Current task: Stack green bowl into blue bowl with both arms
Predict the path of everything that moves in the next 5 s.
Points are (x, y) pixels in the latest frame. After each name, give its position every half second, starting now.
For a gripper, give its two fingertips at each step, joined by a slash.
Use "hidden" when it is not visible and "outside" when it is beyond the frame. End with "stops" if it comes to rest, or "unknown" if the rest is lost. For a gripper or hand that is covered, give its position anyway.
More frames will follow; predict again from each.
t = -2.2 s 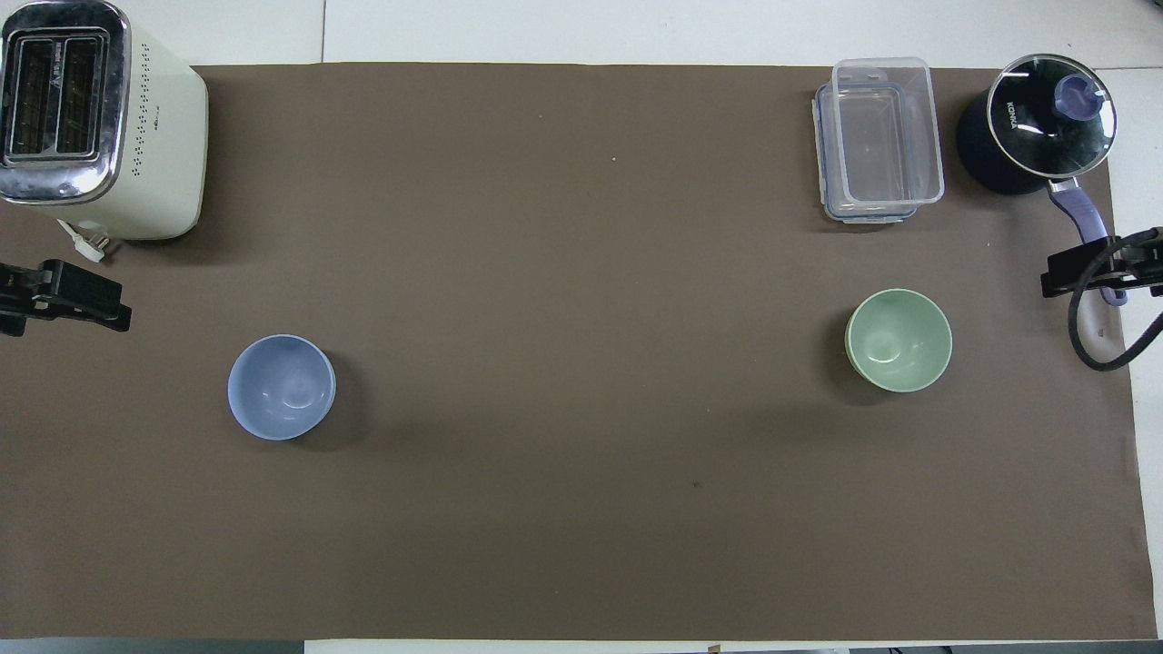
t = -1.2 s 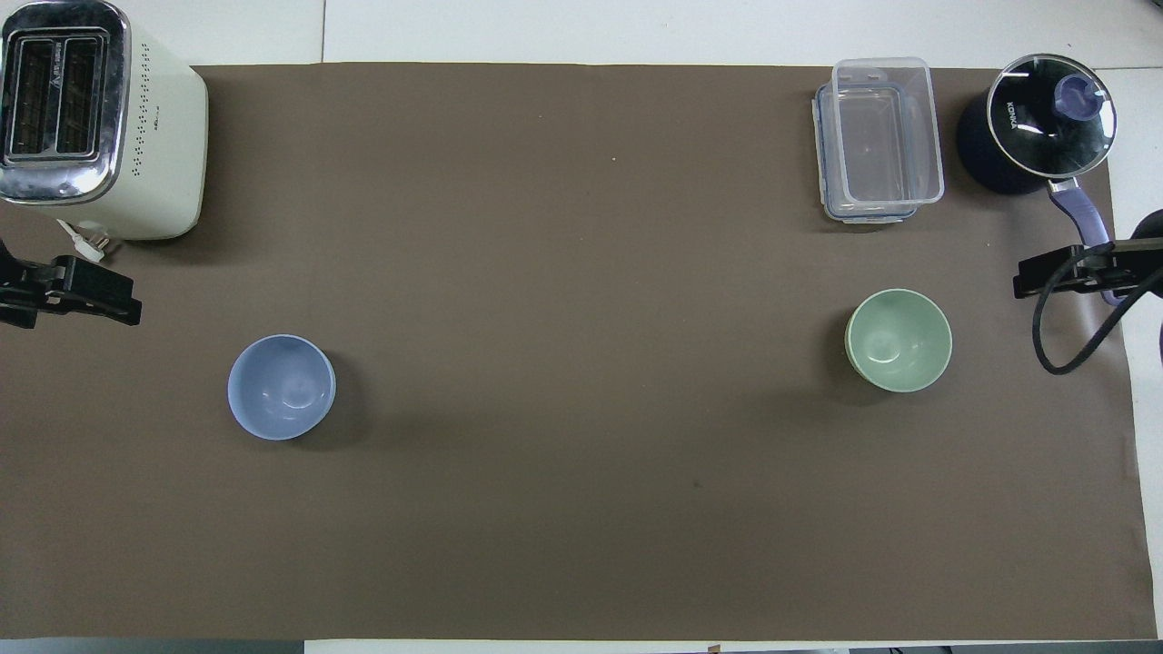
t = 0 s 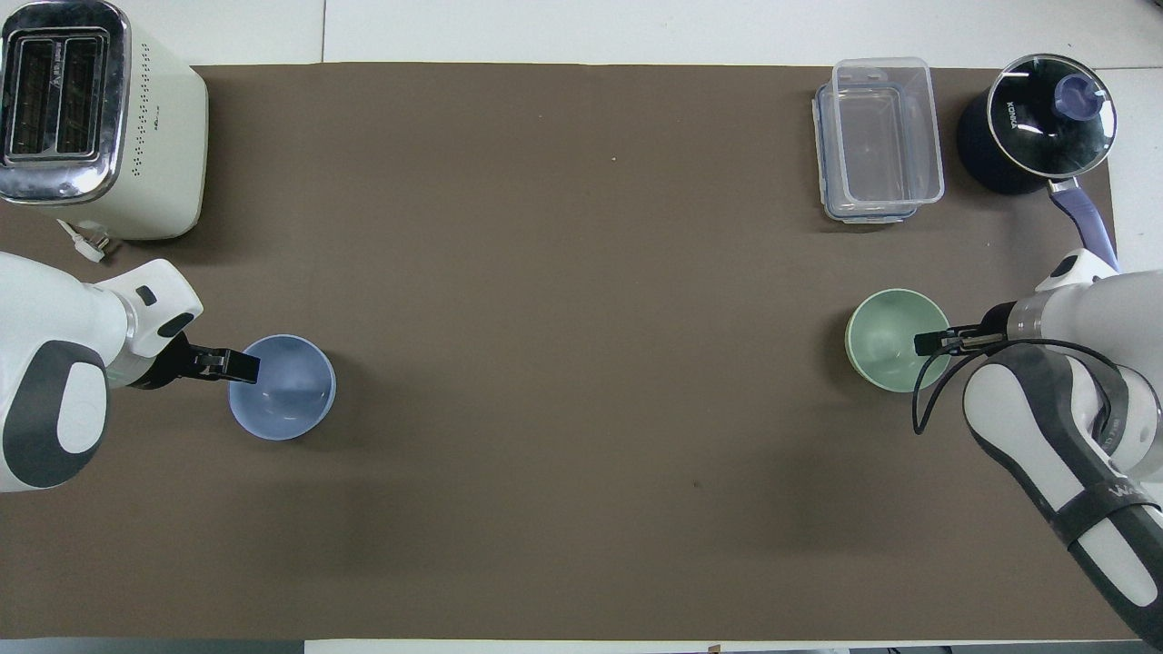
blue bowl: (282, 387) (282, 387) (284, 387) (338, 366) (431, 368) (529, 394) stops
green bowl: (899, 340) (900, 341) (879, 325) (749, 309) (667, 305) (656, 300) (656, 300) (594, 328) (528, 361) (521, 382) (518, 391)
robot's left gripper: (244, 369)/(174, 365) (256, 380)/(191, 374) (257, 393)/(225, 388) (266, 364)/(262, 363) (440, 376)/(436, 375) (484, 383)/(480, 382) (497, 387)/(471, 380) (469, 379)/(399, 363) (214, 358)/(139, 348) (130, 353)/(46, 343) (108, 332)/(15, 320)
robot's right gripper: (969, 338)/(918, 343) (945, 344)/(931, 346) (945, 310)/(942, 311) (791, 297)/(788, 297) (713, 305)/(709, 305) (711, 301)/(708, 301) (711, 301)/(708, 301) (655, 322)/(652, 321) (580, 369)/(576, 369) (577, 381)/(573, 381) (566, 404)/(563, 404)

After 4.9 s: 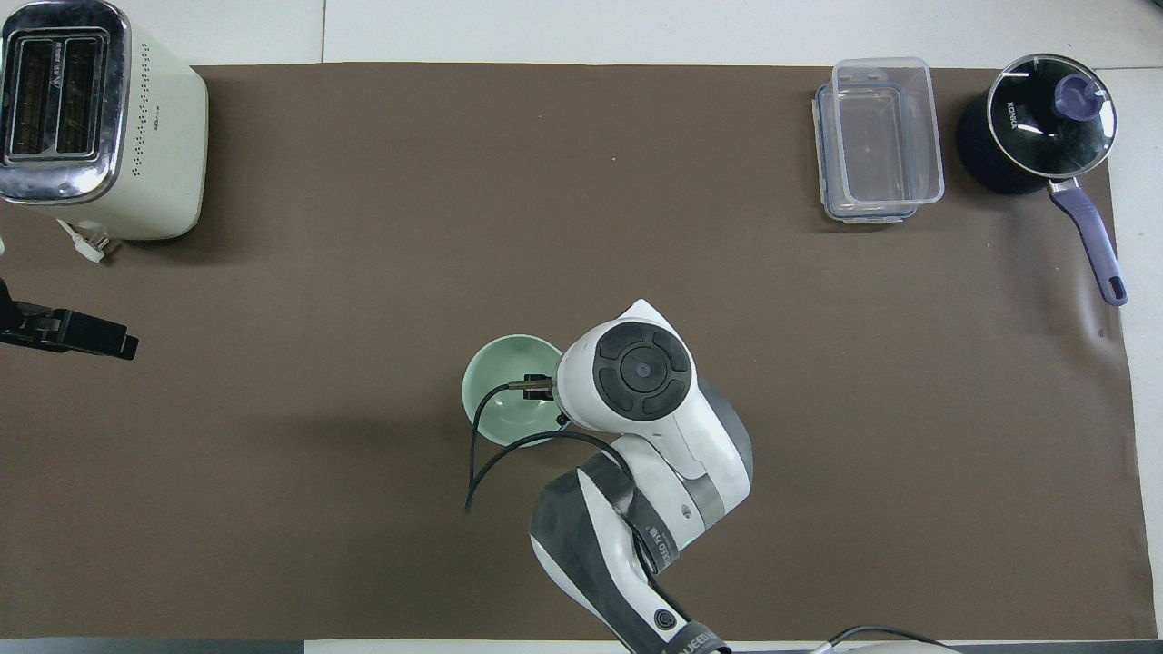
robot's left gripper: (112, 336)/(21, 325) (112, 309)/(11, 300) (118, 314)/(18, 309) (113, 314)/(13, 315) (118, 314)/(19, 315) stops
robot's right gripper: (566, 401)/(563, 401) (573, 400)/(570, 400) (569, 391)/(566, 391) (573, 387)/(570, 387) (573, 387)/(568, 387) (652, 331)/(591, 328) (887, 263)/(799, 259) (1089, 306)/(987, 302) (1112, 303)/(1008, 303) (1100, 303)/(998, 303) (1121, 300)/(1017, 299)

